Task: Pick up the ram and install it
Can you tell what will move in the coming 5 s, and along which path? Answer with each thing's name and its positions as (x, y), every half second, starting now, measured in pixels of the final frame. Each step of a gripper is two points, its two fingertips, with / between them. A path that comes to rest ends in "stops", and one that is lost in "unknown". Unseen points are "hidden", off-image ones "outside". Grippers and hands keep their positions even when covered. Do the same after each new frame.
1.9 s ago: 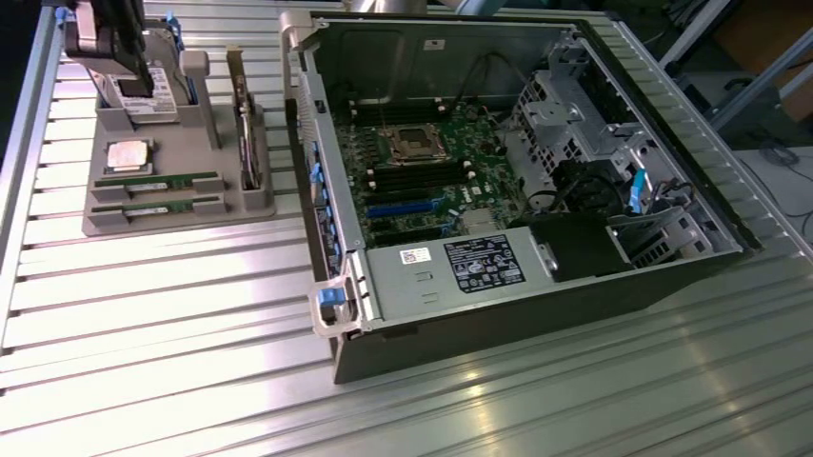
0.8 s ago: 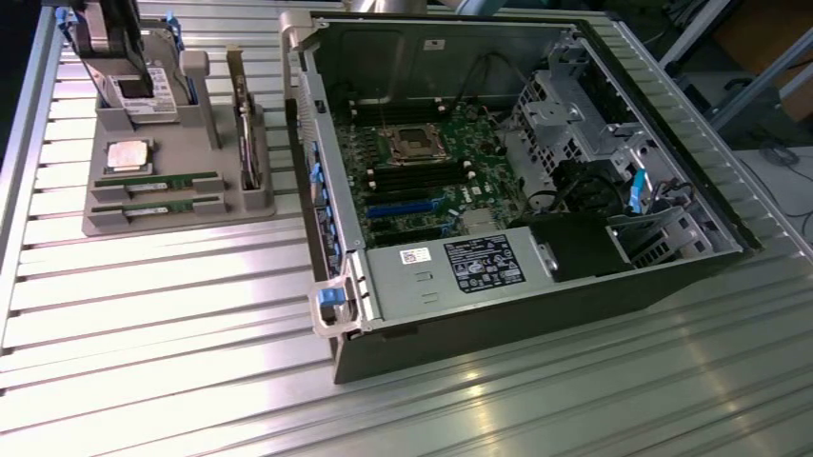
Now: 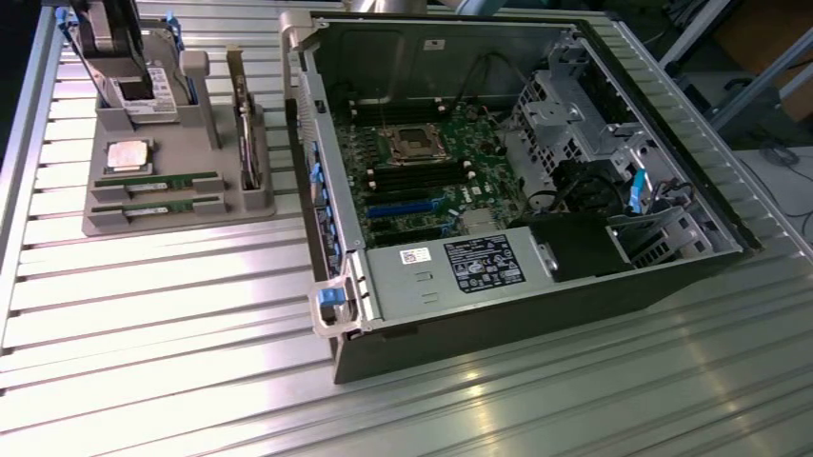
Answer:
gripper: (144, 147)/(144, 147) (147, 141)/(141, 153) (150, 147)/(144, 160) (153, 154)/(147, 167) (157, 161)/(150, 173) (160, 166)/(153, 179) (161, 170)/(155, 182) (163, 172)/(156, 184) (164, 175)/(157, 187) (166, 179)/(159, 191) (168, 184)/(161, 196)

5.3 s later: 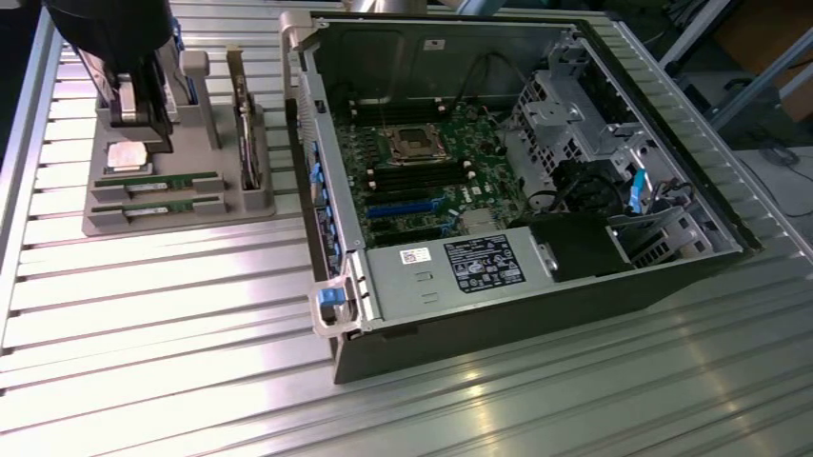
gripper: (169, 186)/(162, 198) (169, 189)/(163, 201) (166, 191)/(160, 203) (166, 192)/(160, 205) (166, 193)/(160, 206) (167, 195)/(161, 207) (167, 196)/(160, 208) (166, 198)/(160, 210) stops

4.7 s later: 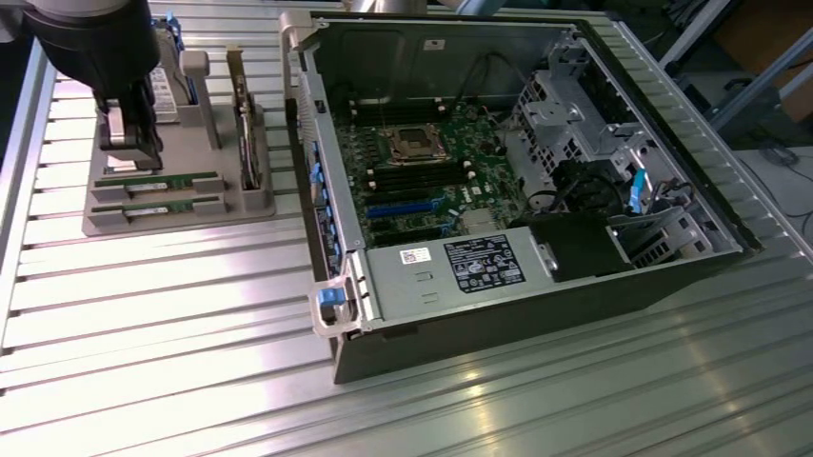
gripper: (162, 200)/(156, 213) (159, 202)/(153, 214) (158, 204)/(152, 216) (161, 209)/(155, 221) (163, 212)/(157, 225) (164, 215)/(158, 227) (165, 217)/(159, 229) (166, 219)/(160, 232) stops

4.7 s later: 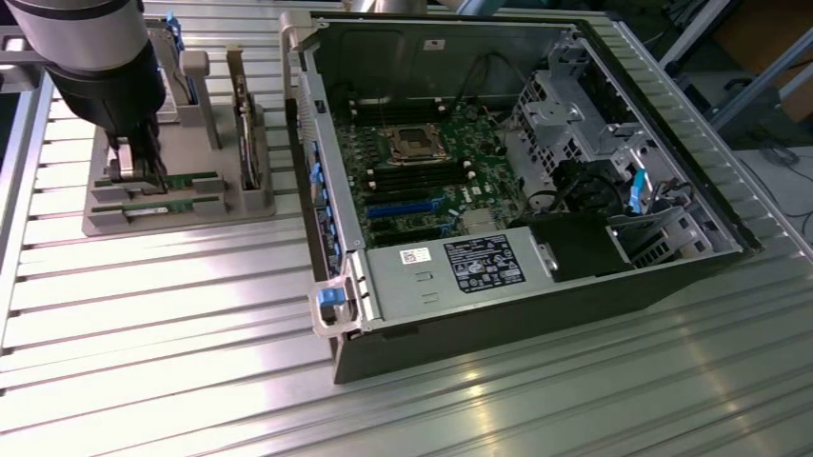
gripper: (168, 224)/(163, 236) (169, 225)/(164, 238) (170, 228)/(165, 240) (169, 232)/(164, 245) (174, 242)/(169, 254) (175, 243)/(170, 256) (176, 243)/(171, 255) (177, 243)/(172, 256) (174, 249)/(174, 250) stops

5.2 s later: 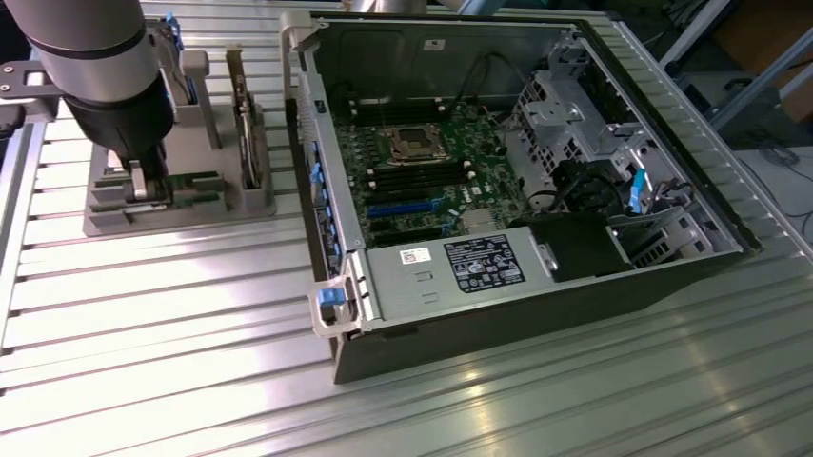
green RAM stick: (156, 204) (154, 201) (152, 197) (150, 193) (147, 189) (144, 185) (142, 180) (140, 176) (137, 171) (134, 166) (131, 160)
gripper: (173, 246)/(172, 247) (171, 243)/(171, 244) (169, 238)/(168, 239) (166, 233)/(165, 234) (164, 229)/(163, 230) (161, 223)/(160, 225) (159, 220)/(159, 221) (156, 214)/(156, 216) (154, 210)/(153, 211) (152, 206)/(151, 207) (148, 199)/(148, 201)

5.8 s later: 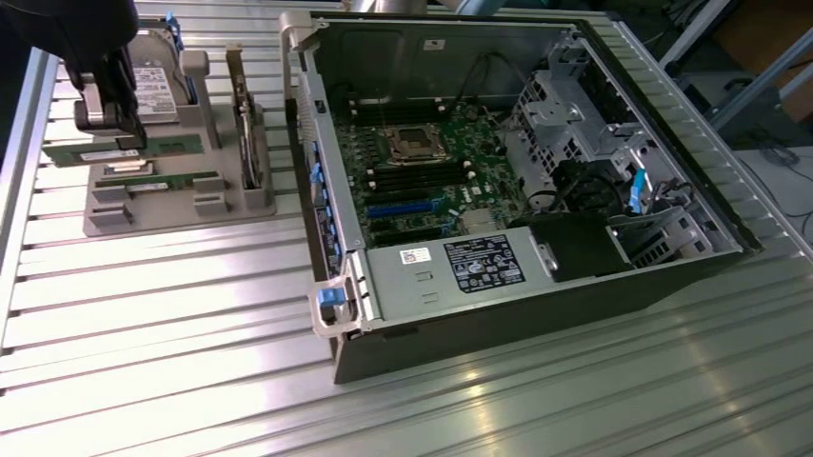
green RAM stick: (126, 151) (122, 146) (119, 141) (116, 136) (113, 131) (109, 123) (104, 116) (100, 105) (95, 95) (91, 84) (88, 76)
gripper: (144, 191)/(143, 192) (141, 186)/(140, 187) (138, 180)/(137, 181) (136, 176)/(135, 177) (133, 170)/(132, 171) (130, 164)/(129, 166) (127, 158)/(126, 159) (123, 152)/(123, 153) (118, 142)/(117, 143) (112, 130)/(111, 131) (107, 121)/(106, 122)

